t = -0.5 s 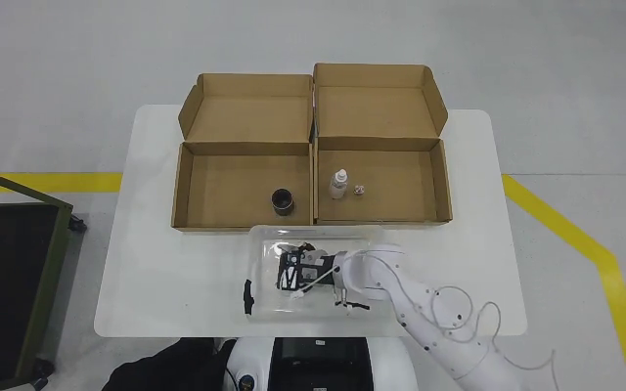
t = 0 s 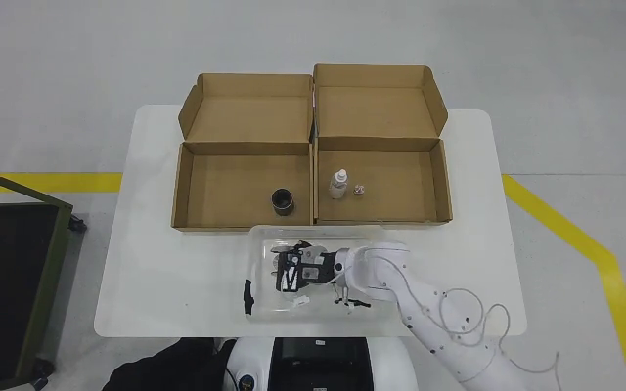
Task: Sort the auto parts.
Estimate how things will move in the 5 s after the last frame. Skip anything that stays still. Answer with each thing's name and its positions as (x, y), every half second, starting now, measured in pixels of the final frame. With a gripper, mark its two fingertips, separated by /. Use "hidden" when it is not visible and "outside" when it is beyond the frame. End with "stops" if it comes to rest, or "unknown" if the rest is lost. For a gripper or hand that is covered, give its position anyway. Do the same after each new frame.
silver metal cylindrical part: (281, 263) (278, 236) (275, 209) (270, 189) (263, 182) (254, 187) hidden hidden hidden hidden hidden
robot's right gripper: (273, 269)/(274, 254) (259, 264)/(262, 245) (260, 213)/(269, 194) (278, 189)/(289, 167) (253, 185)/(263, 166) (241, 192)/(248, 177) (239, 192)/(246, 178) (236, 198)/(241, 184) (236, 207)/(242, 189) (221, 212)/(239, 159) (229, 211)/(260, 149)

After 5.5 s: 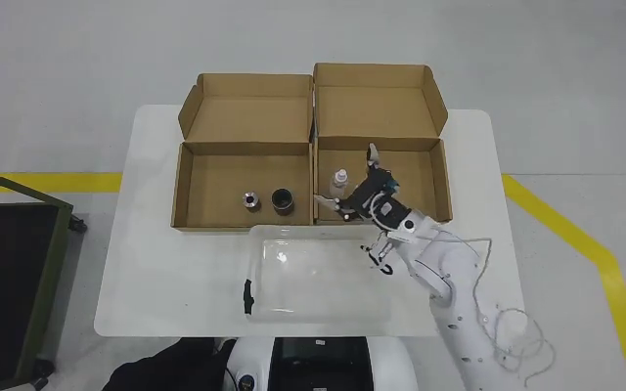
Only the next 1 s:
robot's right gripper: (313, 199)/(364, 146) (375, 207)/(436, 171) (381, 208)/(444, 173)

